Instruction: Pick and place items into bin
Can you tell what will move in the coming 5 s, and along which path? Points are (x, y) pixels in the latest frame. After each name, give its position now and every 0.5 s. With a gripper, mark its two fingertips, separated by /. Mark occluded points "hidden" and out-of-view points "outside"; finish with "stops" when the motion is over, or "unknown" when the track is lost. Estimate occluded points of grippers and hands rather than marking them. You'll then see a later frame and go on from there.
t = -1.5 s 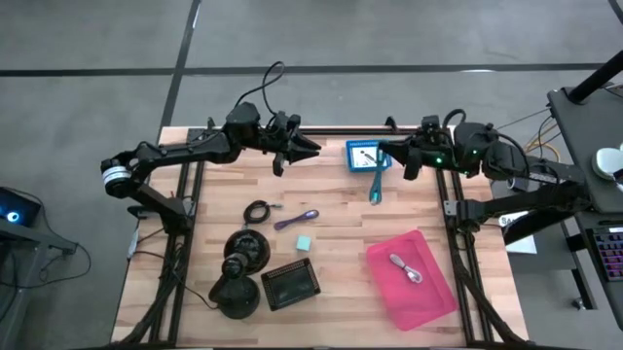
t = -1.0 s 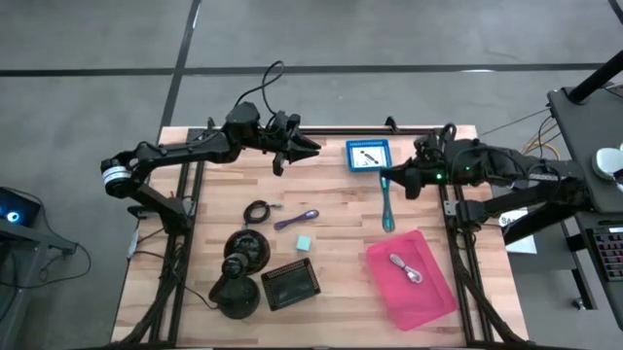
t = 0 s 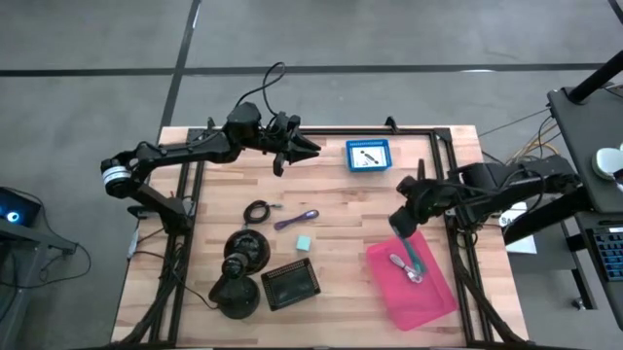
teal bundled cable: (410, 252) (415, 259) (421, 265) (423, 269) (423, 269) (421, 269) (418, 267) stops
robot's right gripper: (391, 223)/(392, 223) (399, 241)/(400, 241) (406, 247)/(407, 247) (401, 249)/(401, 249) (406, 249)/(406, 248) (405, 249)/(405, 249) (401, 246)/(401, 245) (402, 243)/(402, 243) (399, 246)/(403, 243) (392, 251)/(397, 248) (369, 216)/(373, 212)

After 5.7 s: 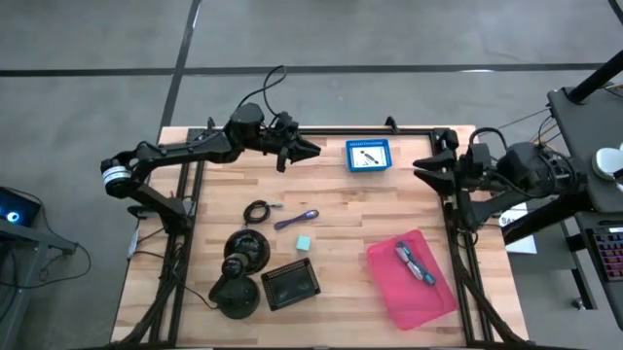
black coiled cable: (258, 212) (258, 212) (258, 212) (258, 212) (258, 212) (258, 212) (259, 212) (259, 213) (261, 212) (274, 203) (295, 183)
robot's left gripper: (320, 149)/(319, 152) (311, 166)/(312, 168) (280, 193)/(282, 194) (263, 195)/(265, 198) (255, 202)/(257, 206) (252, 202)/(256, 210) (255, 203)/(259, 211) (253, 207)/(255, 210) (258, 208)/(258, 208) (271, 196)/(271, 196) (294, 175)/(295, 176)
robot's right gripper: (412, 172)/(411, 166) (403, 157)/(405, 153) (402, 157)/(403, 153) (402, 157)/(403, 154) (402, 157)/(403, 154) (401, 158)/(403, 154) (401, 158)/(403, 154) (402, 157)/(403, 154) (402, 157)/(403, 154) (402, 157)/(403, 154) (404, 153)/(406, 150)

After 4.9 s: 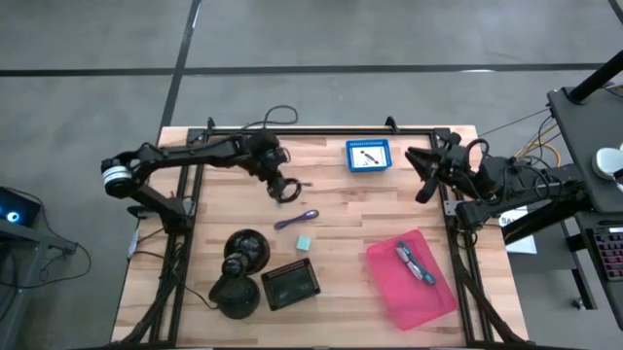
black coiled cable: (288, 191) (313, 165) (318, 157) (319, 154) (320, 153) (320, 154) (320, 154) (318, 154) (318, 154) (318, 154) (324, 152)
robot's left gripper: (286, 182)/(287, 183) (314, 152)/(314, 153) (316, 147)/(316, 147) (317, 142)/(318, 142) stops
robot's right gripper: (404, 152)/(406, 150) (396, 163)/(397, 160) (388, 168)/(392, 160) (362, 177)/(366, 165) (340, 168)/(343, 157) (331, 162)/(333, 151) (323, 163)/(323, 152) (316, 161)/(315, 152) (316, 158)/(316, 154) (316, 156)/(316, 155) (321, 154)/(321, 154)

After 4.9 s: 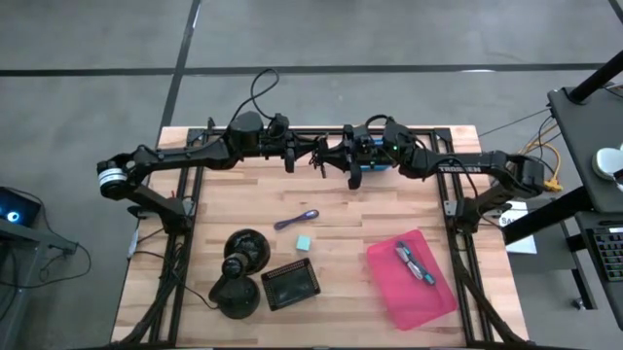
black coiled cable: (320, 153) (341, 149) (358, 156) (374, 173) (387, 215) (403, 243) (401, 253) (400, 263) (399, 269) (397, 270) (393, 269)
robot's right gripper: (318, 154)/(318, 154) (337, 152)/(337, 151) (357, 154)/(357, 153) (372, 179)/(371, 179) (383, 223)/(382, 222) (399, 244)/(399, 243) (404, 262)/(404, 262) (400, 271)/(401, 271) (395, 277)/(395, 277) (393, 278)/(395, 276) (388, 282)/(393, 276)

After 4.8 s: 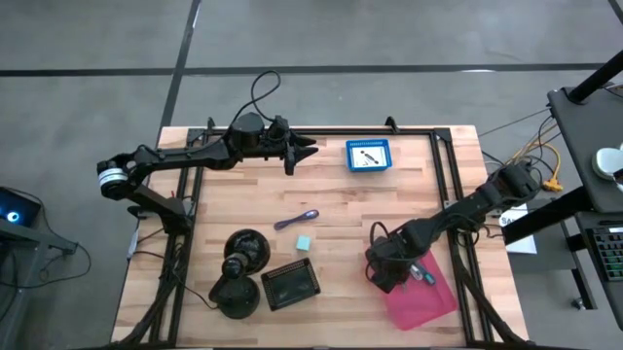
robot's left gripper: (316, 142)/(318, 148) (316, 142)/(318, 148) (316, 146)/(318, 152) (316, 147)/(318, 152) (314, 159)/(316, 164) (298, 186)/(301, 192) (297, 203)/(298, 210) (294, 215)/(295, 223) (289, 219)/(290, 226) (286, 224)/(286, 224) (292, 219)/(292, 220)
robot's right gripper: (391, 280)/(396, 275) (383, 284)/(386, 277) (368, 255)/(368, 248) (383, 204)/(380, 196) (375, 188)/(374, 182) (373, 188)/(374, 181) (375, 175)/(376, 168) (375, 174)/(376, 169) (375, 174)/(376, 169) (375, 174)/(376, 169) (385, 149)/(388, 146)

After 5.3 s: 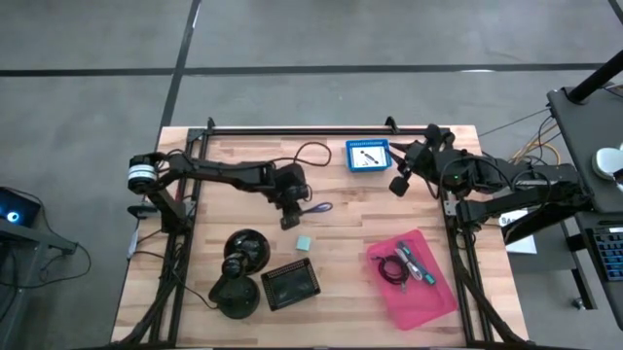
purple bundled cable: (310, 211) (325, 193) (338, 175) (352, 157) (352, 155) (352, 154) (352, 154) (352, 154) (357, 162) (371, 184) (385, 206)
robot's left gripper: (301, 213)/(301, 213) (318, 202)/(318, 202) (340, 178)/(340, 178) (347, 164)/(347, 164) (347, 160)/(347, 160) (347, 159)/(347, 159) (347, 159)/(347, 159) (346, 158)/(346, 158) (346, 155)/(347, 159) stops
robot's right gripper: (386, 149)/(388, 145) (380, 167)/(381, 163) (376, 169)/(378, 163) (371, 166)/(376, 152) (357, 160)/(365, 144) (349, 149)/(358, 135) (350, 143)/(356, 134) (351, 142)/(353, 138) (353, 143)/(354, 141) (364, 163)/(364, 162) (377, 195)/(377, 194)

